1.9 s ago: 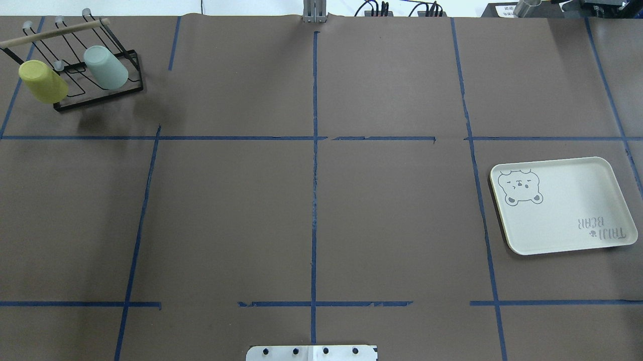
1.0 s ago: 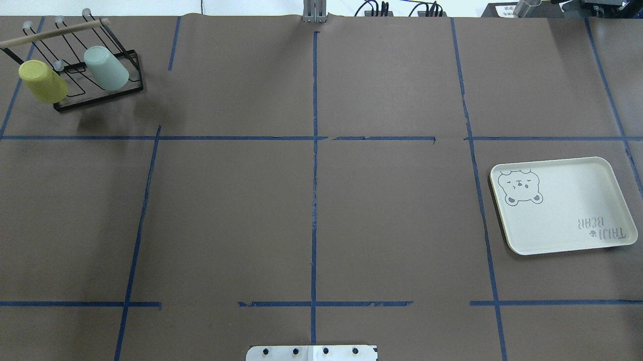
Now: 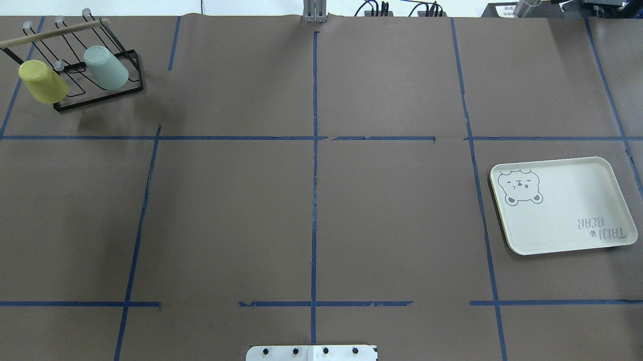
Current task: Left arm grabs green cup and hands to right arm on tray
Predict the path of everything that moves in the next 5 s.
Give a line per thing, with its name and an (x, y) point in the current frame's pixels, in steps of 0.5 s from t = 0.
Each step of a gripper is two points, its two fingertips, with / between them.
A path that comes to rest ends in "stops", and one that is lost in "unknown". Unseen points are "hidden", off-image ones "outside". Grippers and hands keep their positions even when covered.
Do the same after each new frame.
robot's left gripper: outside outside outside/(36, 50) (46, 51)/(87, 46) (67, 53)/(108, 48) (71, 59)/(111, 55) (76, 61)/(116, 57) (81, 62)/(120, 58) stops

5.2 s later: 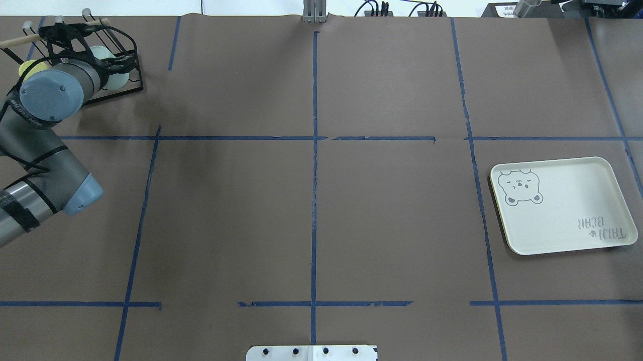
pale green cup: (106, 67) (109, 65) (102, 59) (94, 52) (86, 45) (81, 36) (110, 50) (181, 88) (229, 111) (260, 140) (275, 164)
robot's left gripper: (86, 64)/(123, 60) (92, 62)/(120, 59) (91, 54)/(119, 52) (81, 42)/(110, 42) (68, 38)/(99, 38) (62, 28)/(94, 27) (90, 47)/(117, 38) (170, 88)/(192, 75) (217, 110)/(232, 90) (255, 143)/(266, 122) (271, 165)/(279, 145)
robot's right gripper: outside outside outside outside outside outside outside (640, 140)/outside (549, 116)/(572, 131) (497, 113)/(512, 133) (452, 130)/(461, 151)

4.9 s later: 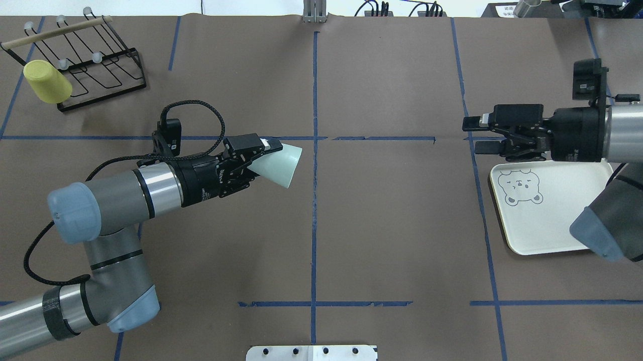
pale green cup: (275, 163) (277, 164) (284, 161) (291, 157) (296, 159) (298, 168) (302, 173) (304, 175) stops
robot's left gripper: (270, 164)/(279, 144) (274, 165)/(280, 145) (283, 163)/(287, 139) (289, 161)/(292, 136) (294, 164)/(297, 138) (296, 172)/(300, 148) (300, 176)/(304, 152) (307, 182)/(311, 157) stops
robot's right gripper: (461, 127)/(472, 148) (412, 160)/(416, 180) (366, 165)/(368, 188) (333, 159)/(337, 183) (324, 143)/(330, 170) (322, 138)/(328, 165) (318, 137)/(324, 165) (316, 137)/(323, 165) (313, 140)/(320, 166) (308, 150)/(314, 169) (307, 159)/(312, 174)

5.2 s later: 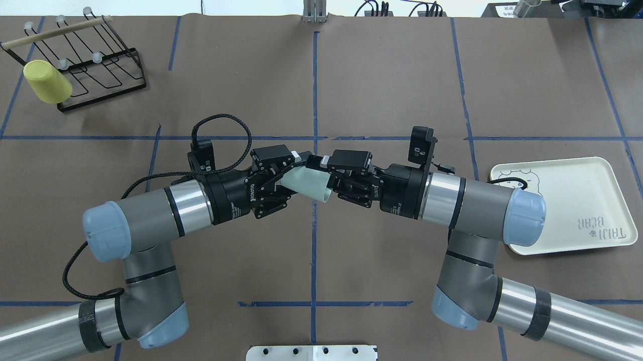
pale green cup: (306, 178) (306, 178) (306, 178) (306, 179) (306, 181) (306, 182) (332, 169) (384, 143) (463, 136) (551, 135) (607, 151)
robot's left gripper: (308, 181)/(312, 157) (307, 182)/(312, 157) (307, 181)/(312, 157) (303, 185)/(309, 154) (300, 184)/(307, 151) (287, 164)/(293, 131) (255, 123)/(263, 89) (194, 102)/(216, 75) (87, 86)/(116, 70) outside/(18, 109) outside
robot's right gripper: (307, 161)/(312, 177) (306, 168)/(312, 182) (306, 173)/(308, 179) (305, 174)/(306, 177) (305, 174)/(305, 175) (306, 175)/(307, 176) (323, 166)/(324, 167) (372, 132)/(373, 133) (441, 130)/(443, 131) (529, 135)/(531, 135) (600, 151)/(602, 150)

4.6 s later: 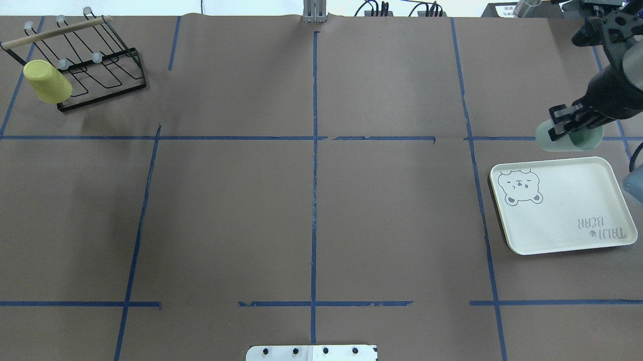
pale green cup: (569, 135) (620, 156) (638, 176) (622, 187) (593, 193) (568, 192) stops
robot's right gripper: (549, 137)/(551, 137) (610, 158)/(612, 157) (634, 184)/(636, 184) (607, 188)/(609, 188) (579, 201)/(581, 200) (555, 196)/(561, 194) (547, 187)/(579, 178) (625, 173)/outside outside outside outside

